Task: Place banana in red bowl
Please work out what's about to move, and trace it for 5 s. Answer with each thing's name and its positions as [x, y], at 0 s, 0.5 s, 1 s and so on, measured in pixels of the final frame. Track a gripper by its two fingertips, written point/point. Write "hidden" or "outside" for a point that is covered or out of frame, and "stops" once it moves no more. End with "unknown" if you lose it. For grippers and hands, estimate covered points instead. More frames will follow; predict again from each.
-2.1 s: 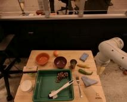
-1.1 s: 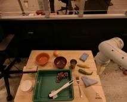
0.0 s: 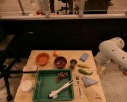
robot's right gripper: [98, 74]/[94, 60] [95, 71]/[93, 57] [94, 70]/[93, 57] [94, 66]/[93, 53] [93, 66]/[94, 54] [92, 66]/[94, 56] [91, 67]/[93, 56] [91, 67]/[92, 56] [90, 68]/[91, 58] [88, 70]/[90, 60] [87, 70]/[88, 60]

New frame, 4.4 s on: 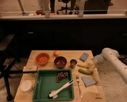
yellow banana: [84, 66] [84, 66] [84, 66] [84, 65] [84, 65] [86, 64] [88, 61] [82, 60] [81, 59] [80, 59] [72, 56]
robot's right gripper: [89, 70]/[90, 60] [87, 70]/[88, 60] [86, 70]/[87, 60] [87, 67]/[87, 63] [87, 66]/[87, 65] [90, 65]/[90, 64] [92, 63]/[92, 62] [85, 60]/[85, 59] [84, 60]/[84, 59] [84, 60]/[84, 59] [77, 55]/[77, 55]

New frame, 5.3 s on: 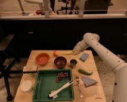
yellow banana: [69, 54] [65, 54] [61, 55] [58, 56] [57, 55] [54, 54] [50, 53] [47, 54] [45, 55] stops
robot's right gripper: [73, 53]/[73, 52] [68, 54]/[68, 53] [63, 55]/[63, 54] [61, 55]/[61, 54] [61, 55]/[61, 54] [57, 53]/[57, 53] [54, 52]/[53, 51] [51, 52]/[51, 52] [48, 53]/[48, 53] stops

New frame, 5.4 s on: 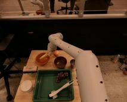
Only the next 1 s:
robot's right gripper: [48, 54]/[48, 54] [48, 55]/[48, 54] [49, 58]/[47, 51]

